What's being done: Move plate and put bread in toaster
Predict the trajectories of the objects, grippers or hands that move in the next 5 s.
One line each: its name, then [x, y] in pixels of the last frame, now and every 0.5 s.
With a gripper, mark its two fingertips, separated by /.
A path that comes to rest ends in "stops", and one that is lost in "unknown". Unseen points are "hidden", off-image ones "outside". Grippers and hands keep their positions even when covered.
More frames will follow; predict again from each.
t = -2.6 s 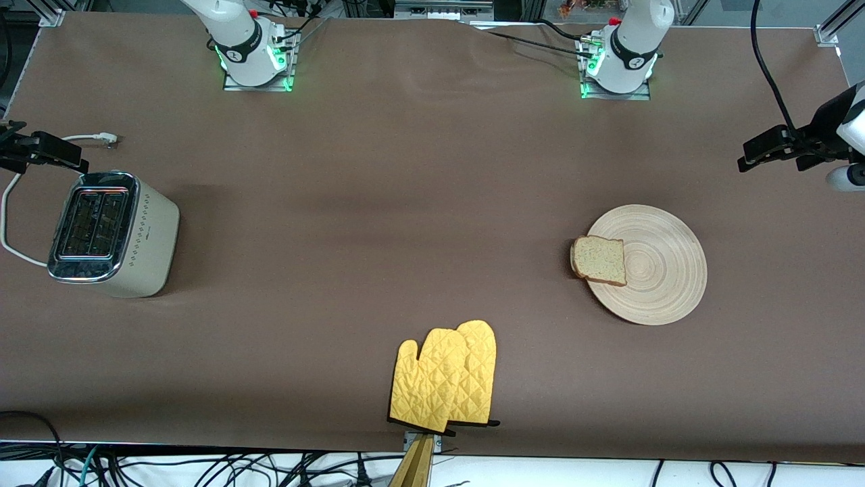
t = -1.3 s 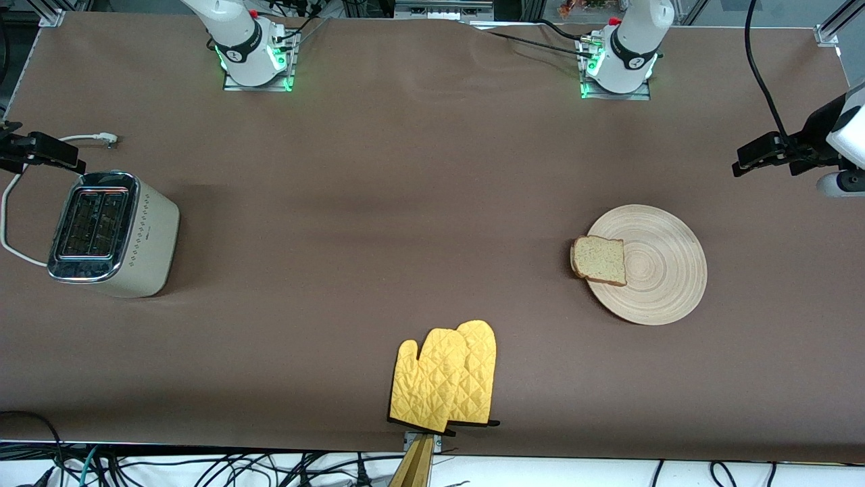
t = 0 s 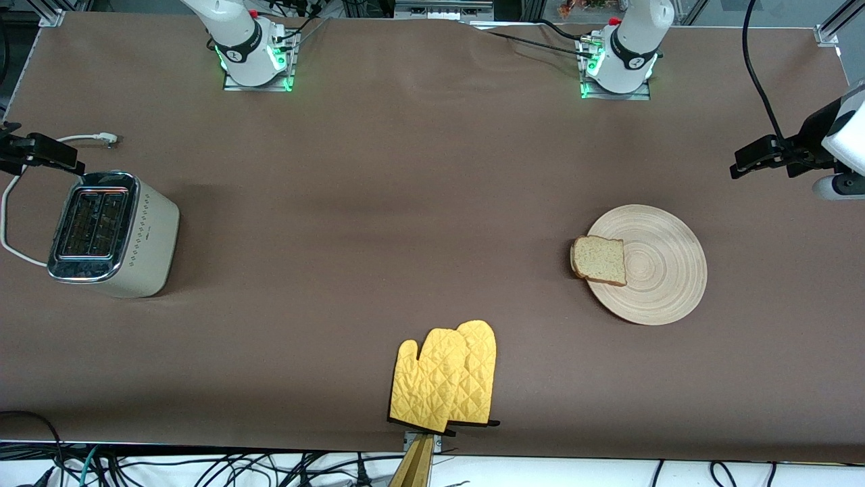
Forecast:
robot's left gripper: [734, 173]/[786, 171] [735, 177]/[786, 175] [740, 212]/[786, 206] [760, 234]/[798, 234] [739, 242]/[763, 252] [707, 241]/[719, 256] [715, 237]/[718, 252] [712, 244]/[711, 260] [707, 248]/[704, 260] [695, 253]/[691, 262] [688, 254]/[683, 260]

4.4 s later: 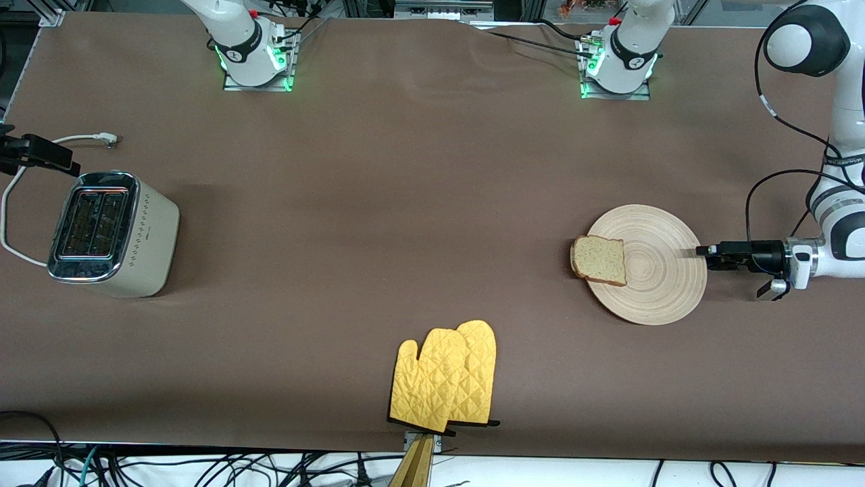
round wooden plate: [646, 264] [646, 264] [645, 264] [645, 265] [645, 265] [636, 266] [596, 273] [549, 271] [501, 267] [454, 262] [435, 260]
slice of bread: [599, 260] [599, 260] [598, 260] [597, 261] [603, 266] [596, 268] [554, 270] [507, 268] [459, 264] [411, 261] [392, 259]
robot's left gripper: [697, 251]/[692, 261] [692, 254]/[687, 261] [684, 256]/[680, 260] [677, 257]/[676, 259] [677, 258]/[676, 259] [671, 260]/[670, 261] [636, 269]/[636, 270] [570, 277]/[571, 278] [510, 269]/[511, 270] [482, 259]/[483, 260] [473, 257]/[474, 258]

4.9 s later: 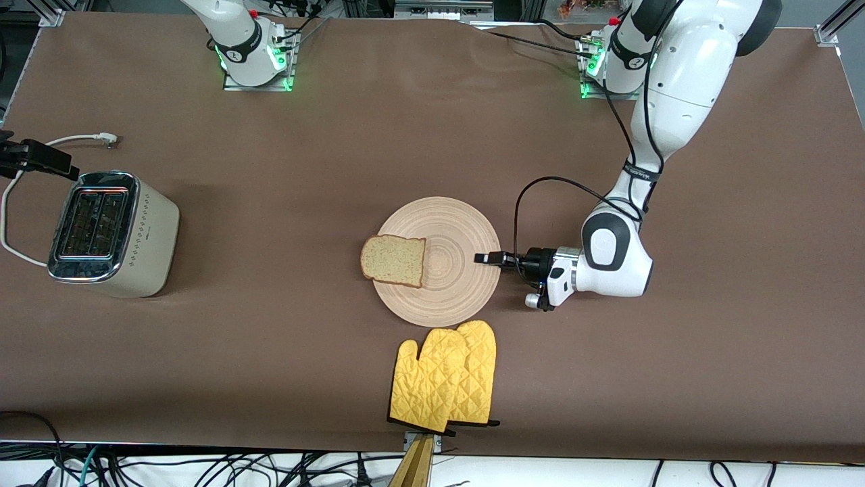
robot's left gripper: [475, 257]/[476, 258] [465, 254]/[467, 255] [463, 255]/[466, 256] [480, 264]/[492, 268] [580, 273]/[597, 278] [653, 233]/[688, 239] [707, 183]/[756, 185] [726, 171]/[781, 169] [718, 170]/[773, 164] [726, 177]/[781, 171] [731, 179]/[786, 171]
robot's right gripper: [18, 173]/[74, 175] [18, 173]/[74, 176] [18, 173]/[74, 176] [18, 173]/[74, 176] [29, 177]/[85, 179] [55, 180]/[108, 178] [127, 180]/[168, 174] [236, 217]/[262, 217] [299, 230]/[323, 235] [336, 241]/[360, 247] [348, 244]/[369, 250]

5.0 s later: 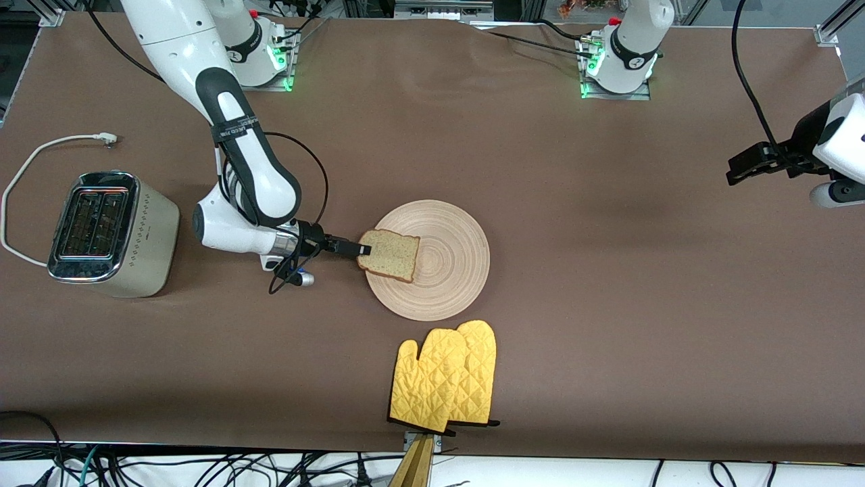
slice of bread: [388, 254] [388, 254] [391, 254] [393, 255] [387, 257] [376, 262] [329, 259] [224, 237] [126, 210] [67, 198] [58, 204]
robot's right gripper: [349, 244]/[370, 250] [355, 241]/[376, 246] [364, 241]/[377, 244] [372, 242]/[376, 242] [368, 246]/[370, 245] [358, 254]/[360, 254] [322, 257]/[324, 256] [203, 231]/[206, 230] [90, 191]/[94, 191] [32, 174]/[36, 174] [32, 192]/[36, 192]

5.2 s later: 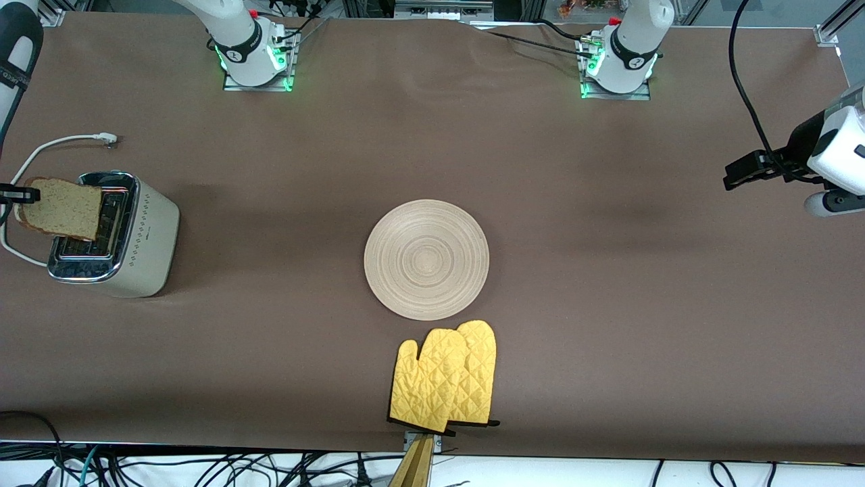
slice of bread: [61, 208] [69, 211] [73, 212] [81, 214] [79, 217] [80, 221] [87, 225] [94, 228] stops
robot's right gripper: [33, 194]/[37, 195] [42, 199]/[46, 199] [45, 200]/[49, 200] [54, 200]/[59, 200] [54, 197]/[58, 197] [49, 208]/[53, 208] [63, 213]/[68, 213] [87, 221]/[91, 221] [92, 223]/[100, 224] [59, 224]/[97, 226] [19, 200]/[68, 200]

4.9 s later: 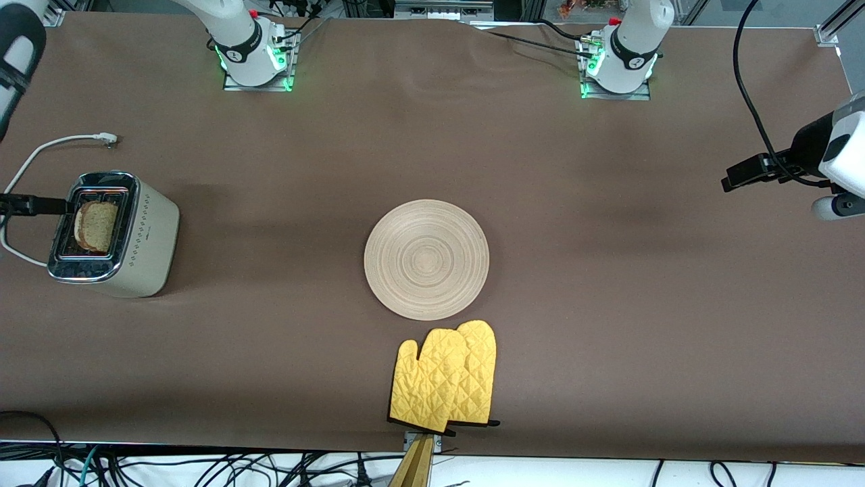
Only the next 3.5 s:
robot's right gripper: [23, 205]/[71, 207] [36, 199]/[87, 196] [70, 201]/[121, 194] [88, 190]/[140, 186] [82, 192]/[135, 189] [51, 167]/[104, 166] [56, 159]/[110, 158] [53, 160]/[107, 159]

